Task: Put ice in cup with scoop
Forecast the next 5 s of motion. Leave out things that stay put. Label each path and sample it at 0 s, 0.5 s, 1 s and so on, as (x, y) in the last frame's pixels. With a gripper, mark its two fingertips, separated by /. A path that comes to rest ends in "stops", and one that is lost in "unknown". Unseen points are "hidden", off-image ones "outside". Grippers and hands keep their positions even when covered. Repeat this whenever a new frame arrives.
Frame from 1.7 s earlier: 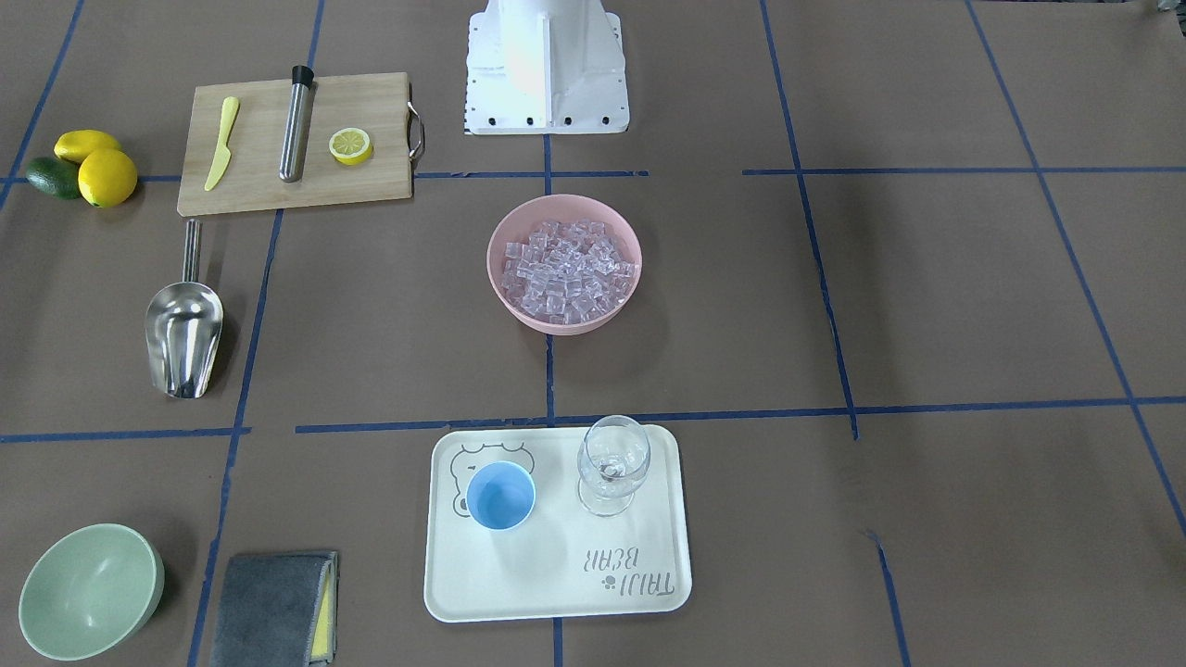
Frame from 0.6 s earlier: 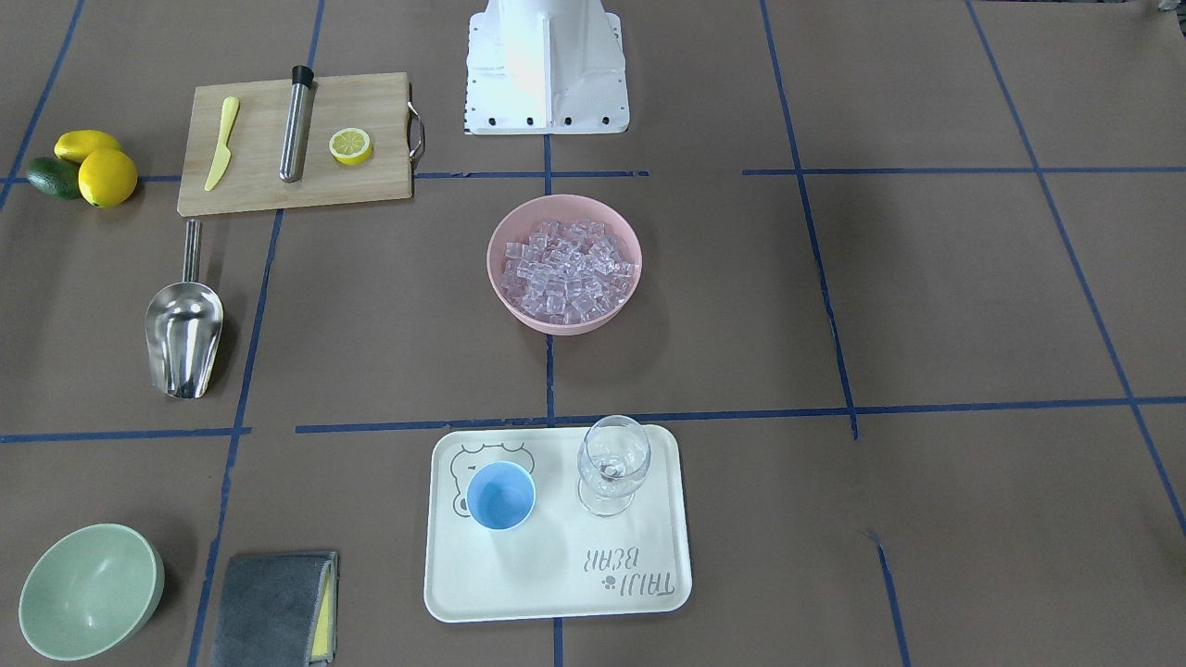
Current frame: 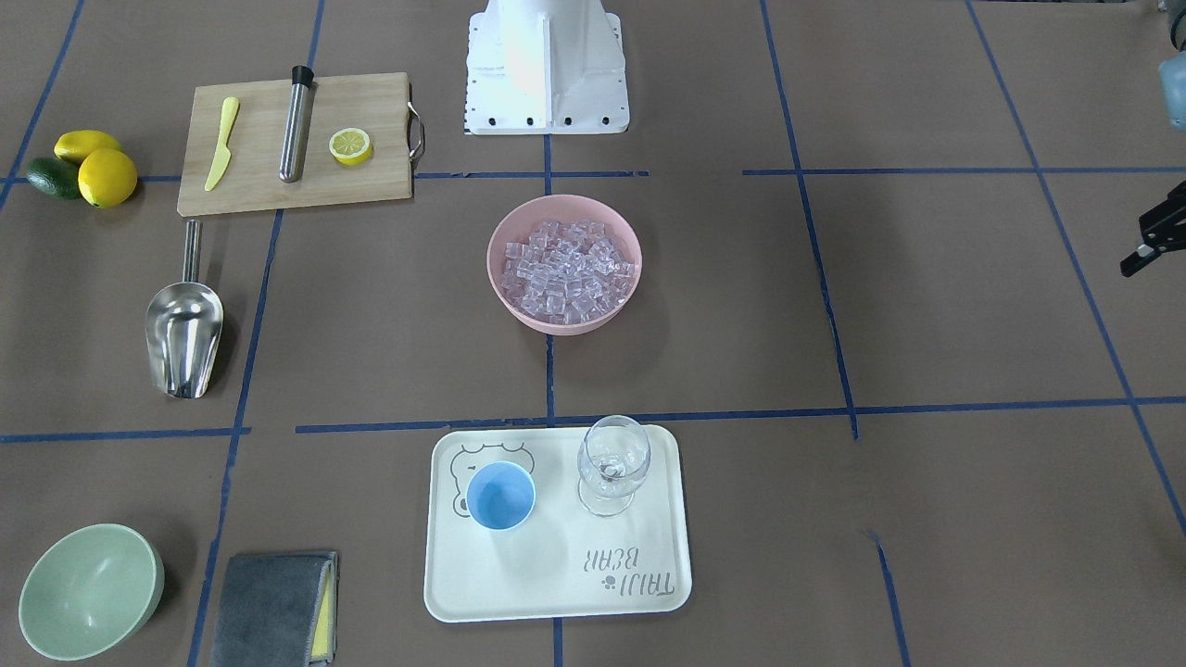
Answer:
robot's left gripper: outside/(1127, 273) (1081, 325)/(1013, 276) (954, 326)/(897, 271) (877, 315)/(825, 261) (854, 315)/(802, 262) stops
robot's right gripper: outside outside (94, 269)/(16, 277) (189, 235)/(117, 239) (219, 240)/(152, 243) (221, 245)/(154, 253) (228, 258)/(170, 265) (223, 260)/(180, 266) (211, 262)/(191, 264) (205, 258)/(189, 260) (191, 245)/(174, 248)

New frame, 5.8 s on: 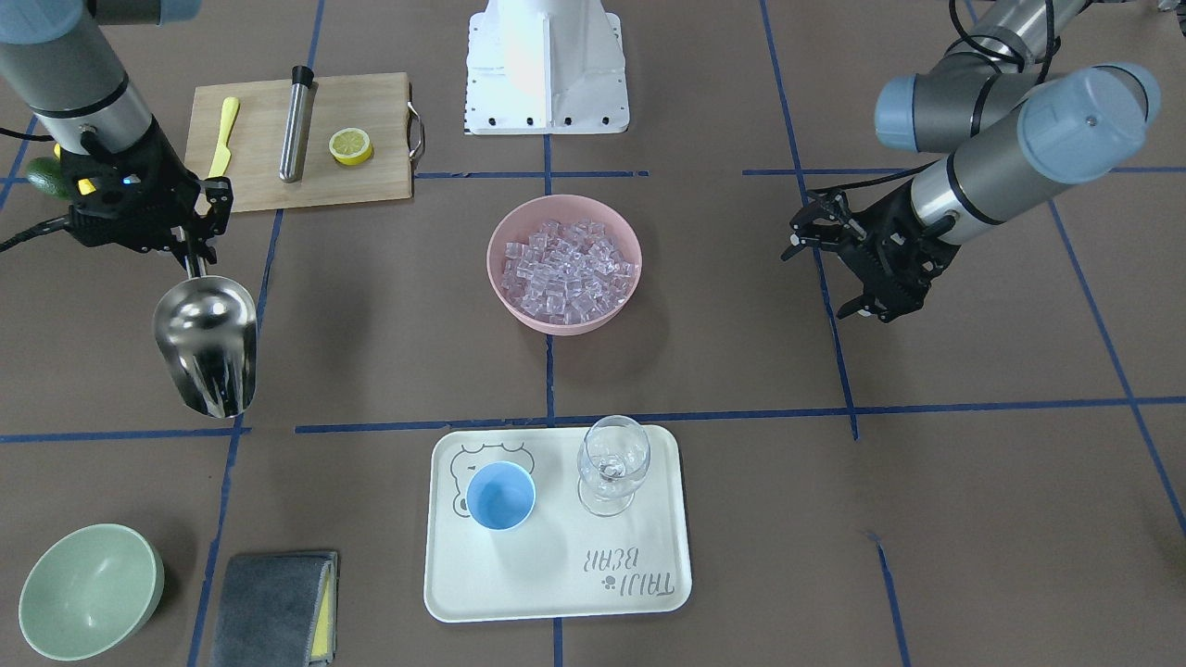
metal scoop: (204, 326) (245, 310) (287, 294) (328, 271) (370, 227) (391, 216) (409, 211) (419, 209) (425, 208) stops
robot's left gripper: (838, 311)/(788, 258) (834, 313)/(784, 260) (793, 319)/(747, 263) (709, 318)/(684, 259) (672, 303)/(664, 246) (661, 304)/(657, 247) (655, 293)/(653, 236) (654, 298)/(651, 240) (652, 313)/(642, 256) (645, 314)/(631, 257) (641, 305)/(628, 249)
robot's right gripper: (212, 261)/(193, 265) (226, 272)/(207, 279) (244, 253)/(229, 263) (263, 206)/(250, 217) (296, 178)/(285, 189) (314, 167)/(305, 180) (323, 164)/(315, 177) (336, 161)/(328, 174) (342, 160)/(334, 174) stops

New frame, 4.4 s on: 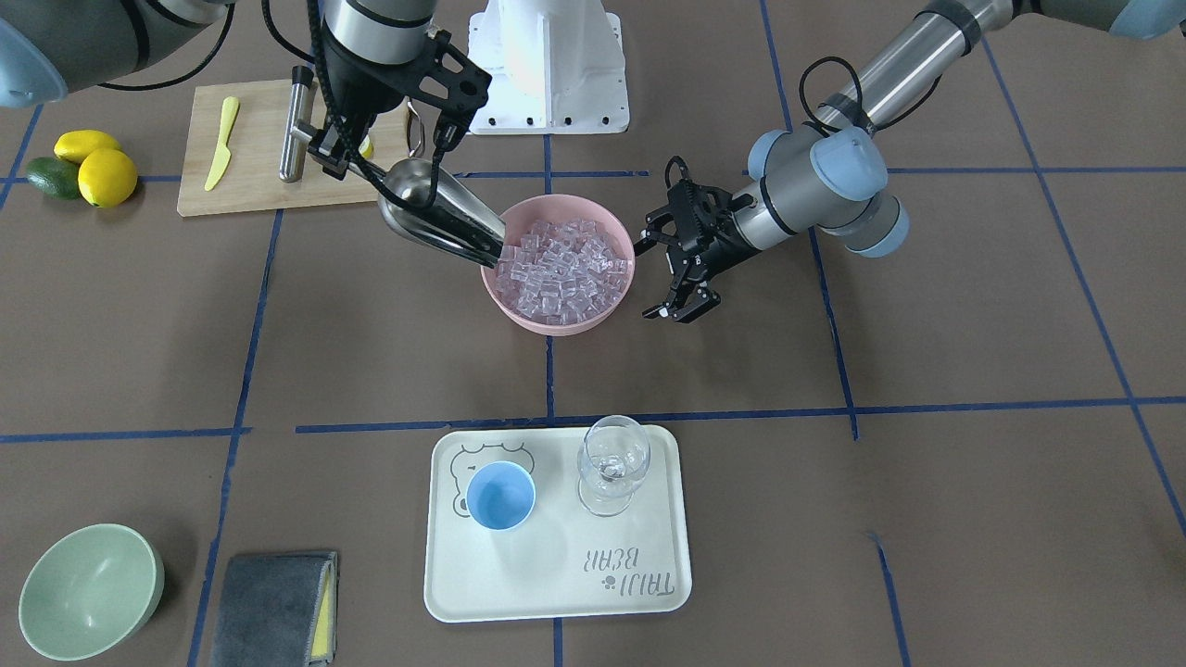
metal scoop: (430, 208) (433, 208) (438, 210) (445, 219) (453, 227) (460, 233) (468, 233) (472, 237) (475, 242) (476, 247) (476, 254)
robot's left gripper: (646, 315)/(631, 258) (643, 307)/(629, 251) (631, 296)/(620, 240) stops
robot's right gripper: (344, 161)/(336, 174) (347, 159)/(340, 173) (361, 169)/(353, 182) (390, 187)/(382, 201) (392, 192)/(386, 206) (400, 190)/(396, 203) (411, 194)/(408, 208) (408, 196)/(406, 210) (413, 199)/(411, 213) (414, 221)/(413, 235) (402, 230)/(401, 243)

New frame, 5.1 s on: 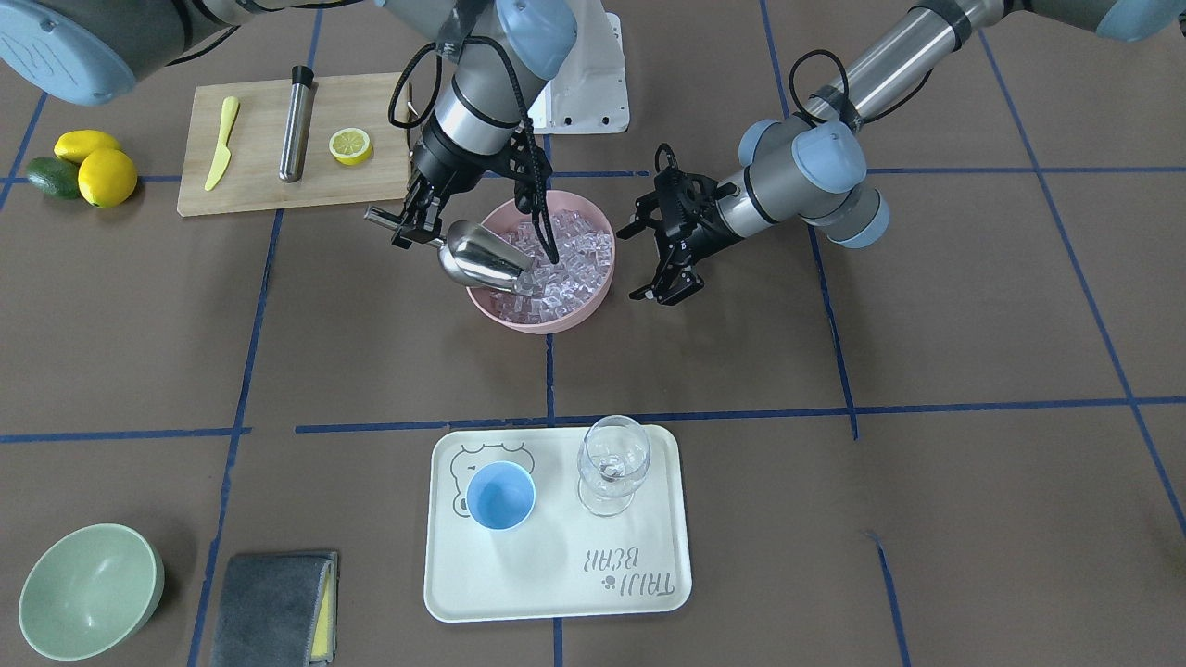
metal scoop: (476, 256) (483, 259) (490, 263) (495, 266) (500, 269) (504, 272) (509, 262) (508, 255) (499, 253) (486, 253) (468, 257)
portion of clear ice cubes: (530, 280) (531, 280) (531, 281) (534, 282) (540, 282) (545, 282) (546, 274) (544, 267) (535, 262) (519, 261) (491, 265)
robot's right gripper: (402, 232)/(401, 245) (420, 245)/(418, 257) (427, 250)/(426, 262) (429, 253)/(427, 265) (431, 259)/(429, 272) (434, 258)/(431, 271) (432, 247)/(430, 260) (432, 249)/(429, 262) (416, 249)/(412, 262) (416, 243)/(412, 257) (418, 236)/(413, 251)

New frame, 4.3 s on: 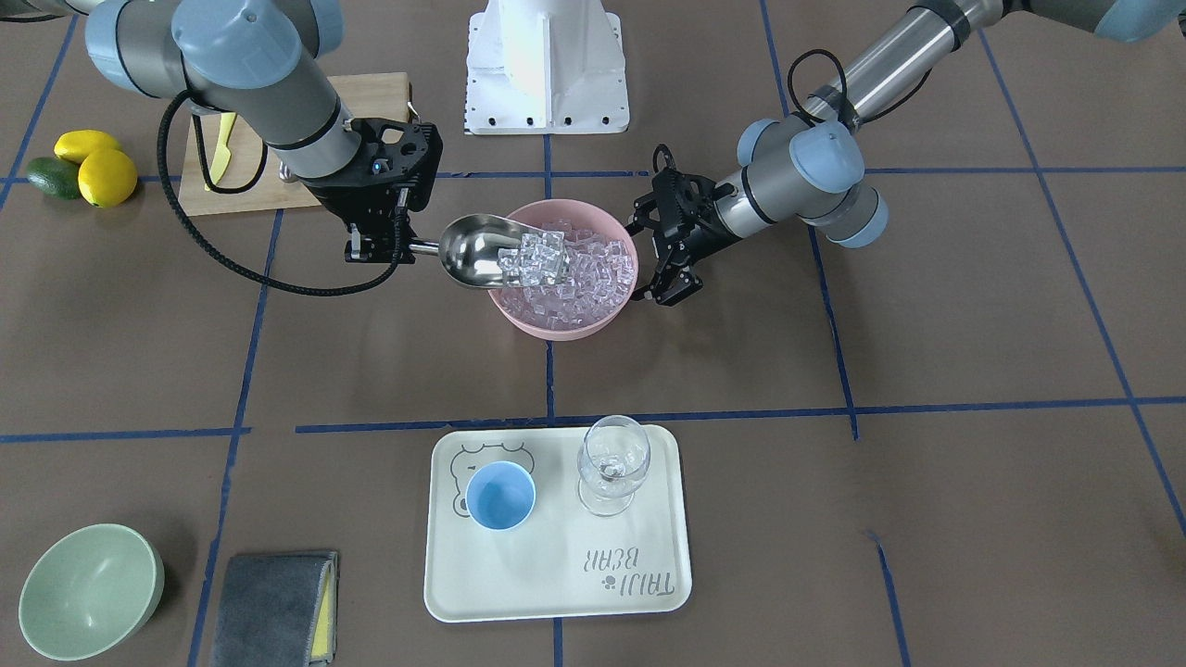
metal scoop: (493, 252) (475, 256) (458, 259) (440, 263) (401, 302) (361, 343) (346, 370) (360, 382) (374, 394) (406, 401) (430, 406)
portion of clear ice cubes: (530, 259) (503, 264) (475, 268) (448, 272) (409, 313) (370, 355) (355, 383) (369, 395) (383, 407) (415, 414) (440, 420)
robot's left gripper: (631, 297)/(619, 241) (634, 299)/(622, 243) (645, 310)/(630, 254) (689, 323)/(669, 266) (789, 353)/(754, 294) (948, 388)/(886, 331) (1137, 387)/(1053, 339) outside/(1101, 315) outside/(1110, 309) stops
robot's right gripper: (415, 246)/(411, 261) (418, 238)/(413, 252) (414, 237)/(409, 252) (379, 248)/(371, 264) (303, 280)/(291, 295) (281, 293)/(267, 307) (293, 313)/(278, 326) (310, 319)/(295, 331) (339, 326)/(324, 337) (363, 321)/(347, 332) (387, 332)/(371, 343)

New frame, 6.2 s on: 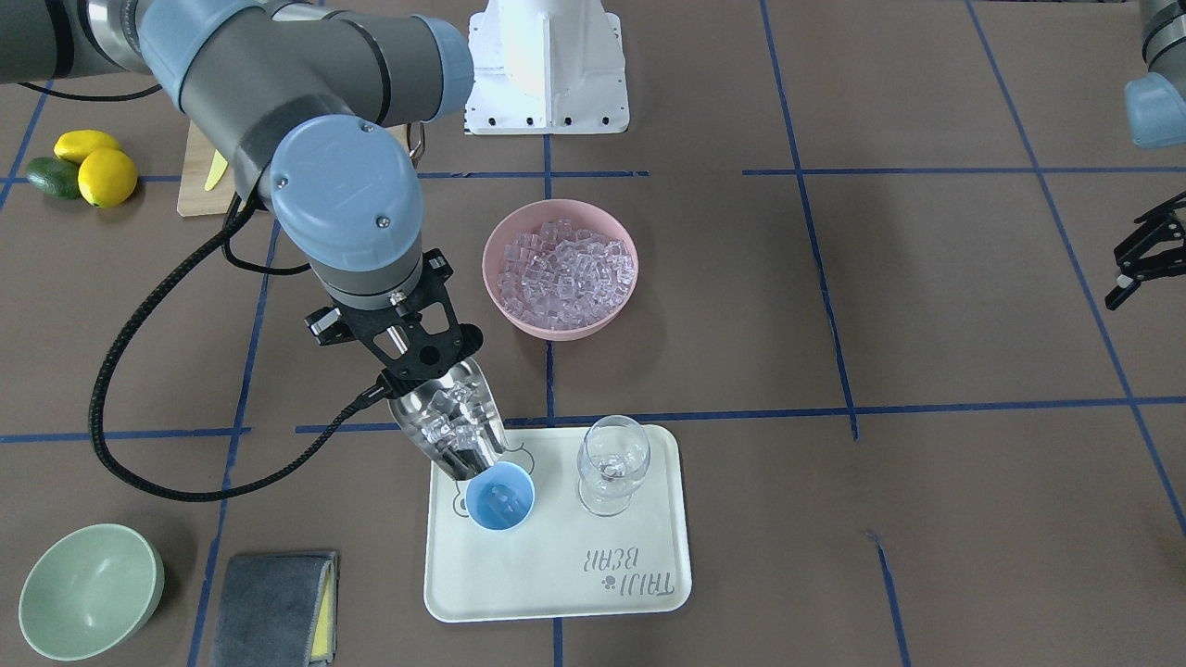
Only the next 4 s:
metal scoop: (443, 406) (438, 404) (432, 402) (401, 393) (285, 364) (170, 334) (109, 308) (81, 295) (76, 302)
portion of clear ice cubes: (460, 434) (474, 457) (488, 480) (498, 498) stops
robot's left gripper: outside/(1112, 308) outside/(1113, 307) outside/(1113, 307) outside/(1117, 308) outside/(1123, 308) outside/(1134, 308) stops
robot's right gripper: (399, 314)/(382, 324) (398, 315)/(381, 325) (397, 316)/(380, 326) (376, 306)/(358, 315) (255, 286)/(235, 295) (148, 246)/(126, 253) (108, 229)/(85, 232) (92, 205)/(71, 205) (89, 223)/(70, 223)

